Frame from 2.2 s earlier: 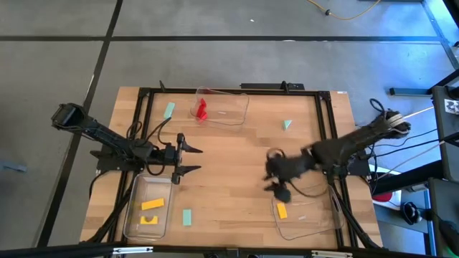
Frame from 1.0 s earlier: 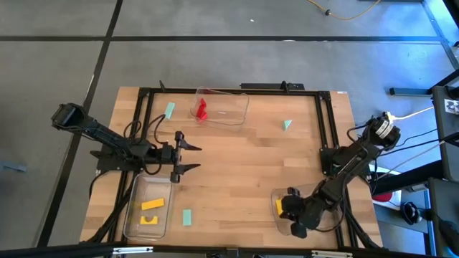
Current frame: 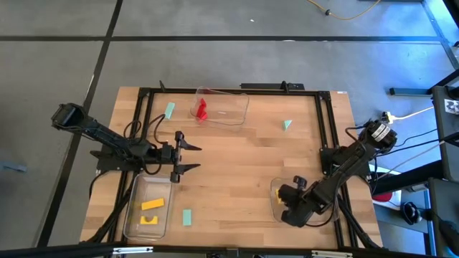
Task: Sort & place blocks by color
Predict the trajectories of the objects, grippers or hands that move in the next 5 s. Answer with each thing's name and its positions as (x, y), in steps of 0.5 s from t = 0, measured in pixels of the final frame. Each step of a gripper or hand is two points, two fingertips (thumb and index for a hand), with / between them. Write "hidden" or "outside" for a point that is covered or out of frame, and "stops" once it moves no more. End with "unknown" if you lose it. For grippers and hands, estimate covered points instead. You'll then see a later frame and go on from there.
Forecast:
clear plastic container: (304, 201) (305, 201) (306, 201) (306, 201) (306, 200) (303, 197) (304, 193) (307, 191) stops
robot's right gripper: (283, 201)/(283, 201) (276, 199)/(276, 199) (280, 196)/(280, 196) (298, 196)/(298, 196) (286, 196)/(286, 196) (278, 192)/(278, 192) (291, 190)/(291, 190) (291, 188)/(291, 188) (292, 194)/(294, 186) (287, 198)/(288, 187) (288, 195)/(289, 184)

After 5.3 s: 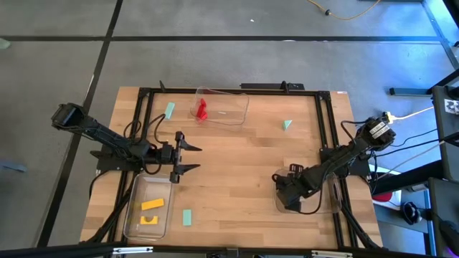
yellow rectangular block: hidden hidden hidden (240, 159) (225, 157) (221, 156) (219, 156) (216, 156) (214, 157) (209, 158) (198, 156)
passerby's hand: outside outside outside outside (96, 24)/(94, 30) (196, 15)/(193, 21) (287, 18)/(283, 24) (308, 40)/(302, 44) outside outside outside
robot's left gripper: (202, 151)/(200, 165) (202, 151)/(200, 165) (202, 151)/(200, 165) (202, 151)/(200, 165) (214, 146)/(215, 159) (218, 150)/(218, 164) (222, 152)/(221, 166) (223, 151)/(223, 165) (223, 156)/(223, 162) (219, 156)/(220, 163) (201, 152)/(202, 158)
robot's right gripper: (287, 193)/(288, 185) (295, 186)/(296, 181) (278, 175)/(279, 168) (240, 163)/(240, 156) (223, 161)/(224, 154) (221, 161)/(222, 155) (221, 162)/(222, 155) (215, 163)/(216, 157) (215, 164)/(215, 157) (215, 166)/(217, 150) (226, 161)/(229, 145)

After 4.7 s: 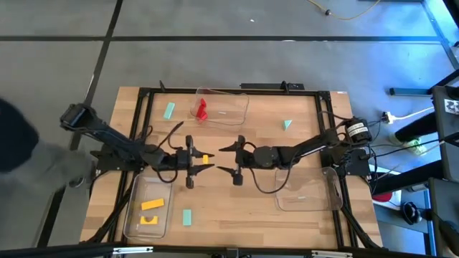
yellow rectangular block: (205, 159) (194, 155) (182, 166) (174, 186) hidden hidden (161, 214) stops
robot's left gripper: (214, 157)/(215, 163) (195, 148)/(195, 155) (197, 165)/(196, 171) (162, 194)/(162, 200) (154, 204)/(154, 210) (152, 200)/(151, 212) (171, 169)/(172, 182) (206, 150)/(206, 163) (204, 147)/(204, 160) stops
robot's right gripper: (217, 167)/(219, 151) (239, 156)/(242, 141) (257, 158)/(257, 142) (257, 158)/(256, 142) (257, 158)/(256, 142) (256, 158)/(256, 143) (256, 158)/(256, 143) (256, 159)/(256, 143) (256, 158)/(256, 143) (254, 152)/(256, 138) (277, 123)/(289, 122)

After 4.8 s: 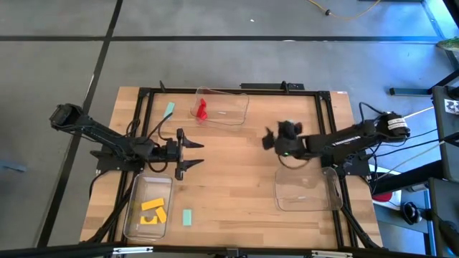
teal triangular block: (287, 124) hidden hidden hidden hidden hidden (257, 173) (269, 182) (290, 196) (289, 200) (290, 203)
robot's right gripper: (265, 128)/(277, 123) (281, 121)/(293, 122) (284, 119)/(296, 121) (286, 122)/(294, 122) (270, 131)/(277, 127) (245, 161)/(246, 151) (245, 165)/(245, 155) (272, 198)/(272, 188) (285, 198)/(288, 190) (284, 198)/(291, 182) (279, 166)/(288, 150)

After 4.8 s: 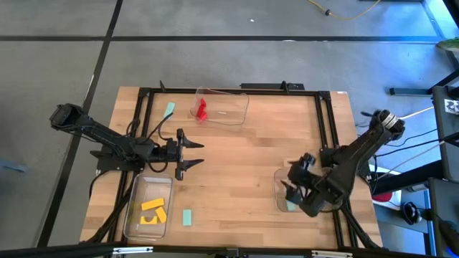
long teal block: (169, 110) (169, 110) (169, 110) (169, 110) (169, 110) (169, 110) (169, 110) (169, 110) (170, 109) (174, 108) (185, 116)
robot's left gripper: (204, 147)/(204, 160) (204, 146)/(204, 159) (204, 144)/(205, 157) (204, 145)/(205, 158) (194, 127)/(200, 136) (163, 118)/(173, 120) (163, 116)/(173, 117) (164, 114)/(173, 116) (166, 117)/(172, 118) (172, 117)/(176, 119) (178, 109)/(182, 111)
robot's right gripper: (281, 181)/(289, 164) (261, 164)/(267, 148) (249, 151)/(250, 134) stops

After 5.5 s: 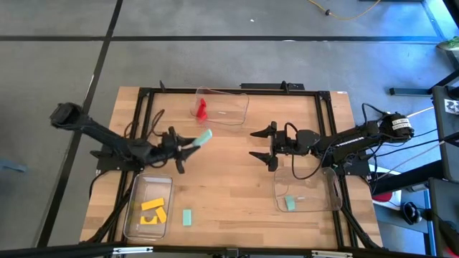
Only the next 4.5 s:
long teal block: (202, 138) (215, 148) (221, 152) (225, 155) (226, 156) (229, 153) (243, 151) (260, 156) (292, 192) hidden
robot's left gripper: (198, 139)/(200, 145) (211, 149)/(212, 155) (215, 153)/(216, 159) (221, 153)/(222, 159) (221, 156)/(222, 162) (221, 156)/(221, 162) (207, 145)/(210, 157) (203, 151)/(203, 165) (203, 149)/(203, 162) (202, 146)/(203, 160)
robot's right gripper: (249, 152)/(250, 135) (249, 156)/(249, 137) (248, 155)/(248, 138) (235, 162)/(234, 144) (226, 162)/(226, 146) (227, 159)/(226, 153) (248, 151)/(249, 144) (261, 159)/(261, 152) (292, 195)/(292, 189) (321, 201)/(325, 195)

